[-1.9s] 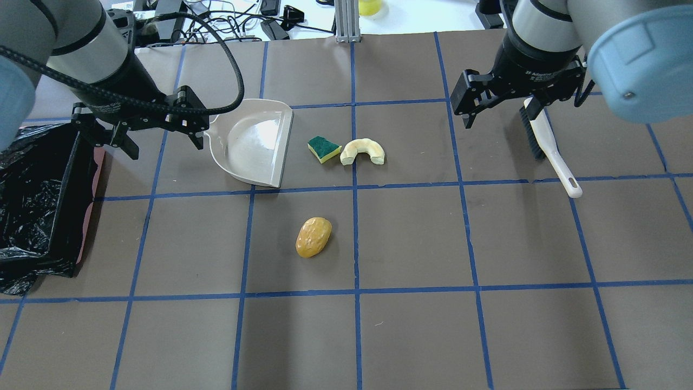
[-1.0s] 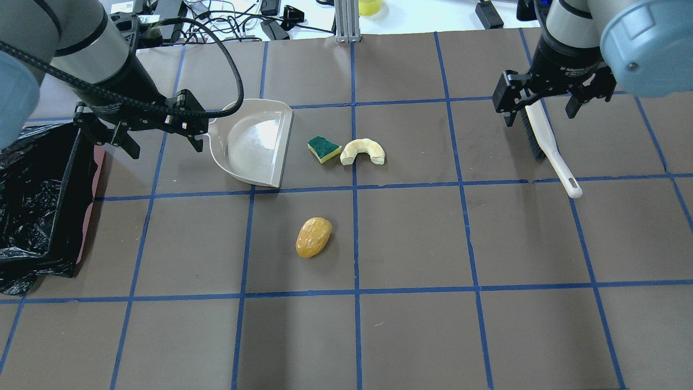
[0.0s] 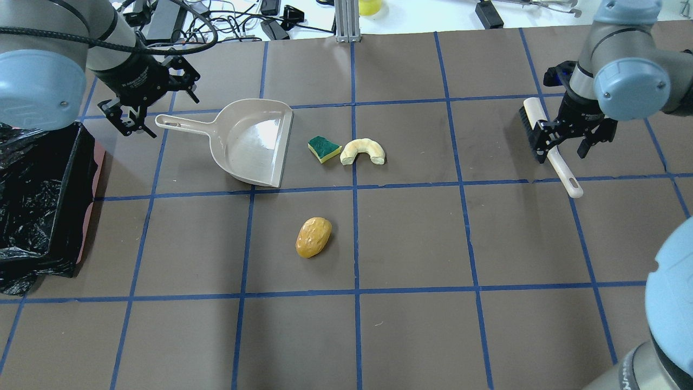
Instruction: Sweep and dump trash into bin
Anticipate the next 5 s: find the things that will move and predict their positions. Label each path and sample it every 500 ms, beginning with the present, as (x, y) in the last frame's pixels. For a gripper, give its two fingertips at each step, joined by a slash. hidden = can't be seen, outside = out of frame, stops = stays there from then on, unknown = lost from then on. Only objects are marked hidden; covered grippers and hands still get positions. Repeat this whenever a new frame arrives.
white brush with black bristles: (549, 144) (549, 144) (549, 143) (549, 142) (549, 116) (513, 114) (449, 144) (412, 152) (378, 159) (343, 166) (310, 162)
green and yellow sponge: (324, 148) (324, 148) (324, 148) (324, 148) (324, 148) (324, 148) (324, 148) (317, 147) (310, 146) (303, 144) (282, 136)
pale curved bread piece: (363, 151) (363, 151) (363, 151) (363, 151) (363, 151) (363, 151) (363, 151) (351, 148) (337, 146) (324, 143) hidden
robot's left gripper: (156, 134)/(195, 102) (161, 123)/(188, 89) (176, 120)/(196, 87) (184, 126)/(203, 95) (184, 133)/(201, 102) (186, 136)/(201, 109) (193, 130)/(199, 120) (182, 129)/(187, 118) (184, 133)/(187, 122) stops
robot's right gripper: (541, 160)/(579, 156) (548, 182)/(583, 178) (553, 184)/(579, 181) (560, 181)/(571, 180) (561, 154)/(573, 153) (516, 155)/(528, 154) (446, 177)/(459, 178) (391, 203)/(403, 205) (371, 211)/(382, 214) (340, 201)/(351, 203) (306, 194)/(317, 196)

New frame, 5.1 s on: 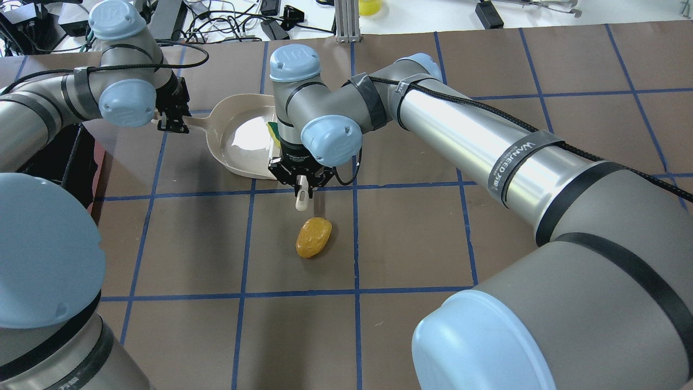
beige dustpan: (235, 134) (235, 134) (235, 134) (235, 134) (235, 135) (237, 163) (239, 195) (241, 214) stops
white brush with black bristles: (302, 160) (276, 156) (261, 152) (281, 144) (328, 151) (375, 217) (376, 260) (364, 276) (341, 270) (308, 254) (278, 237)
green and yellow sponge: (277, 133) (251, 126) hidden (238, 125) (238, 126) (240, 154) (243, 186) (246, 203) hidden hidden hidden
pale curved bread piece: hidden hidden hidden (250, 122) (252, 123) (254, 149) (257, 180) (260, 198) hidden hidden hidden
robot's left gripper: (187, 133)/(189, 122) (187, 133)/(190, 121) (187, 132)/(190, 121) (187, 131)/(190, 119) (184, 131)/(187, 119) (184, 159)/(187, 146) (185, 193)/(189, 181) (187, 213)/(191, 200) stops
robot's right gripper: (300, 194)/(311, 195) (270, 191)/(282, 191) (256, 186)/(268, 186) (271, 178)/(283, 178) (325, 188)/(339, 189) (373, 251)/(387, 253) (365, 293)/(379, 297) (343, 313)/(356, 318) (314, 326)/(325, 332) (282, 302)/(293, 307) (258, 279)/(270, 281)

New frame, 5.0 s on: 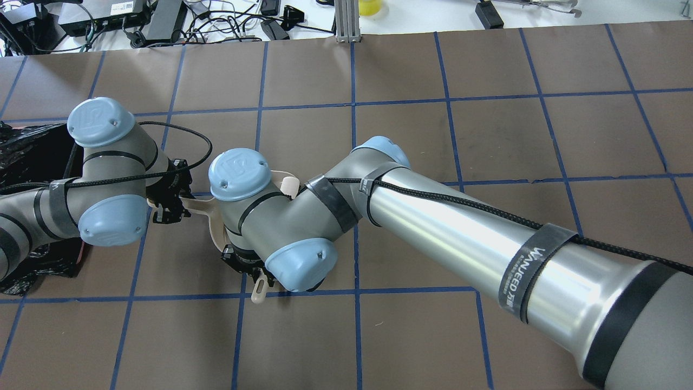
beige dustpan: (241, 219) (245, 210) (249, 202) (252, 193) (218, 163) (183, 132) (128, 136) (65, 157) (25, 172) (4, 173) (9, 167)
white brush with black bristles: (276, 238) (317, 216) (357, 193) (398, 170) (461, 144) (525, 118) (555, 116) (563, 128) (568, 141) stops
green and yellow sponge: hidden hidden hidden (251, 183) (217, 155) (182, 125) (128, 128) (65, 143) (25, 155) hidden hidden
pale curved bread piece: hidden hidden hidden (267, 178) (234, 149) (199, 118) (147, 121) (85, 140) (37, 155) (8, 160) hidden
yellow-brown potato: hidden hidden hidden (279, 211) (237, 184) (192, 157) (132, 162) (62, 182) (17, 196) hidden hidden
robot's left gripper: (189, 216)/(192, 203) (189, 214)/(192, 201) (189, 212)/(192, 198) (198, 197)/(200, 184) (187, 167)/(188, 153) (136, 141)/(137, 127) (75, 146)/(77, 131) outside/(6, 144) outside outside outside
robot's right gripper: (259, 280)/(271, 282) (249, 270)/(262, 271) (280, 264)/(293, 265) (381, 218)/(396, 218) (490, 175)/(505, 174) (541, 152)/(554, 150) (566, 152)/(579, 151) (572, 166)/(584, 166) (580, 180)/(592, 179) stops

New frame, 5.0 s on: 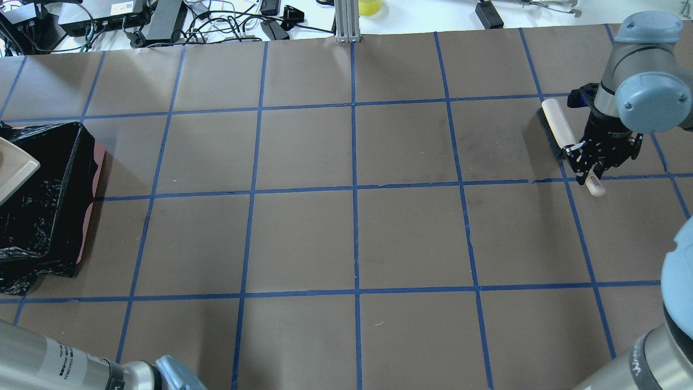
beige dustpan: (9, 168) (10, 155) (11, 154) (10, 156) (7, 147) (7, 134) (11, 137) (37, 133) (95, 122) (154, 111) (202, 109)
green and yellow sponge: hidden hidden hidden hidden (34, 191) (17, 208) stops
pale curved bread piece: hidden (4, 144) (30, 184) (50, 215) stops
yellow-brown potato: hidden (0, 208) (22, 224) (41, 235) stops
robot's left gripper: outside outside outside outside outside outside outside outside (16, 75)/(30, 64) (93, 86)/(101, 72) (147, 100)/(153, 87)
robot's right gripper: (581, 183)/(593, 181) (570, 182)/(601, 179) (569, 180)/(603, 176) (590, 148)/(635, 142) (596, 103)/(655, 97) (492, 97)/(553, 95) (461, 112)/(519, 111) (454, 106)/(512, 106) (460, 101)/(521, 100) stops

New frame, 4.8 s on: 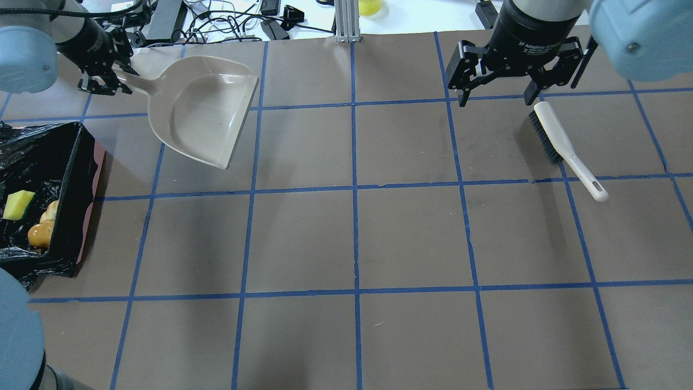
beige dustpan: (189, 107) (223, 114) (236, 126) (237, 134) (237, 140) (236, 130) (236, 130) (237, 133) (237, 136) stops
robot's left gripper: (132, 94)/(138, 80) (171, 111)/(174, 98) (184, 124)/(188, 112) (186, 131)/(192, 120) (187, 131)/(192, 121) (186, 124)/(191, 113) (188, 124)/(192, 114) (188, 130)/(193, 119) stops

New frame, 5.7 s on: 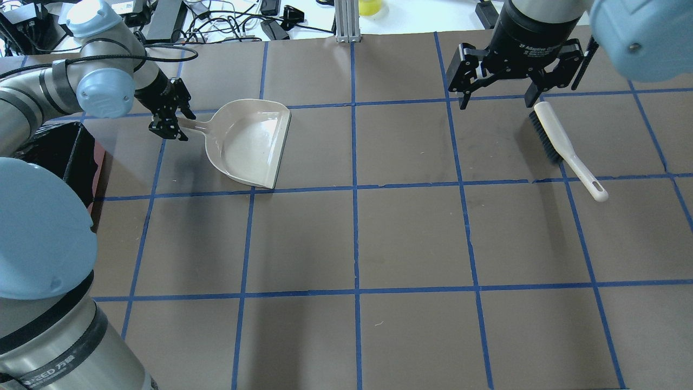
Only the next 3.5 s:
robot's left gripper: (186, 140)/(193, 122) (179, 137)/(189, 108) (157, 122)/(180, 91) (136, 102)/(173, 77) (121, 110)/(166, 89) (113, 111)/(164, 92) (121, 111)/(177, 98) (125, 119)/(183, 106)
robot's right gripper: (464, 105)/(524, 103) (463, 105)/(524, 104) (463, 105)/(524, 104) (467, 104)/(528, 102) (468, 103)/(530, 100) (472, 105)/(535, 98) (469, 114)/(531, 105) (468, 121)/(529, 112)

